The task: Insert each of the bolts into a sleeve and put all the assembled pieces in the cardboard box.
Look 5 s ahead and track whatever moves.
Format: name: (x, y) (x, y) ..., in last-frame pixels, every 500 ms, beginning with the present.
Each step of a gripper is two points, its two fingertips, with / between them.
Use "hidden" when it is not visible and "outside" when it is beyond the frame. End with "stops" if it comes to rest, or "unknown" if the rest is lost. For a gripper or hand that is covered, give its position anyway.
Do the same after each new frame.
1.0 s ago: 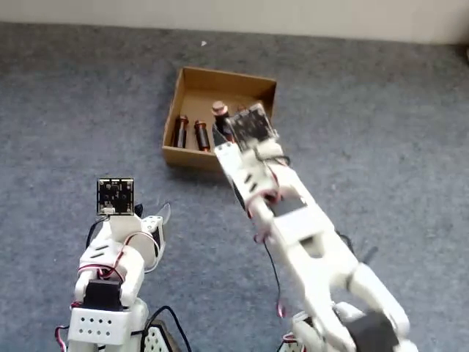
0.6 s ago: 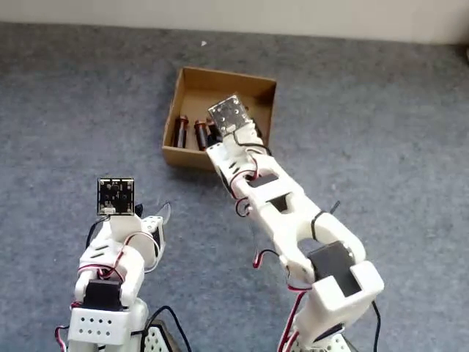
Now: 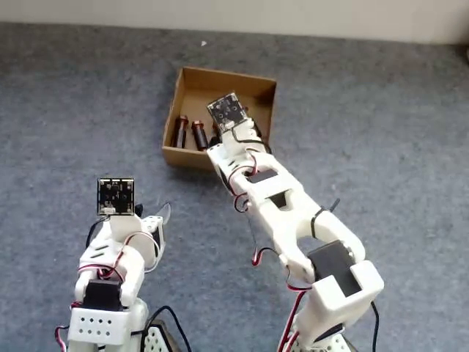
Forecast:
left gripper: (134, 205)/(140, 205) (134, 205)/(140, 205) (134, 205)/(140, 205) (134, 205)/(140, 205) (134, 205)/(140, 205) (134, 205)/(140, 205) (135, 217)/(140, 217) (135, 232)/(141, 232) (136, 239)/(141, 239) (136, 245)/(142, 245) (137, 250)/(142, 250)
right gripper: (213, 137)/(229, 131) (215, 125)/(229, 121) (227, 142)/(234, 139) (237, 160)/(243, 157) (264, 156)/(270, 154) (272, 180)/(277, 179) (281, 211)/(286, 210) (290, 242)/(296, 242) (296, 249)/(301, 248) (301, 249)/(306, 249) (306, 249)/(311, 249)

